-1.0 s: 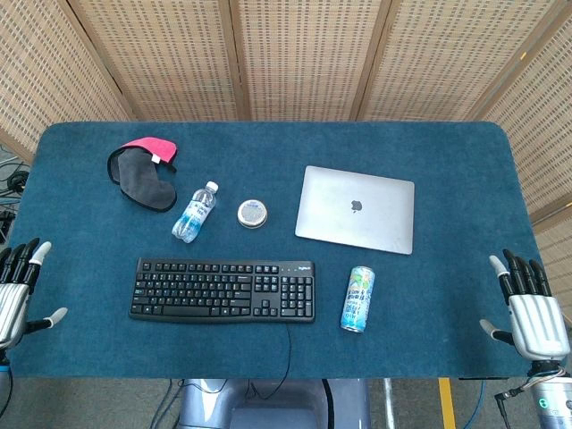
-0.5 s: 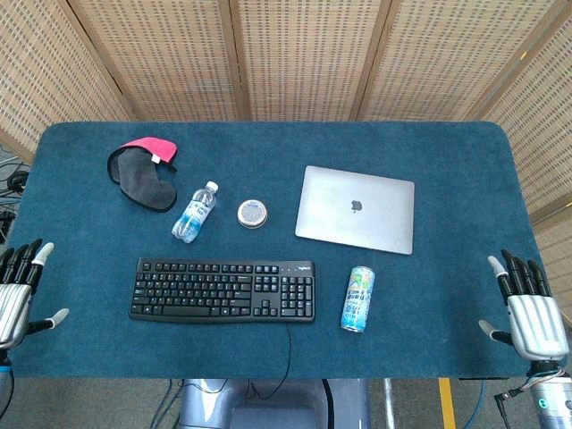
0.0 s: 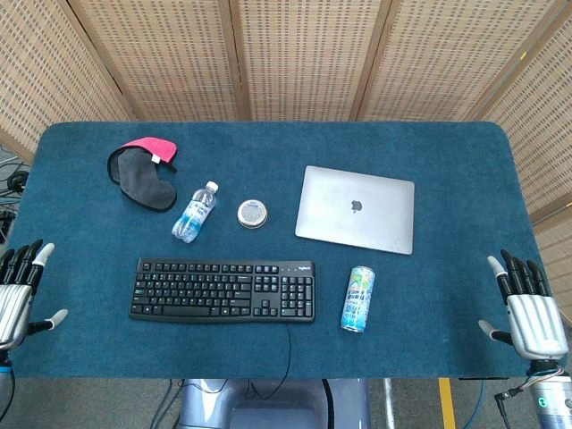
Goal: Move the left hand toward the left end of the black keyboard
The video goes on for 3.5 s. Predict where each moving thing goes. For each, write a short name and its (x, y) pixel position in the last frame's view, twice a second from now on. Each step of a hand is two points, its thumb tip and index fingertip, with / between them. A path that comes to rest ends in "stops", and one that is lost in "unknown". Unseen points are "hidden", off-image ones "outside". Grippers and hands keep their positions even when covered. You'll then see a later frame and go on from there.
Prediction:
left robot hand: (66, 311)/(52, 245) (69, 295)/(62, 243) (80, 302)/(97, 261) (94, 309)/(114, 277) (109, 310)/(127, 282) (120, 310)/(138, 282) (124, 311)/(142, 283) (125, 312)/(142, 283)

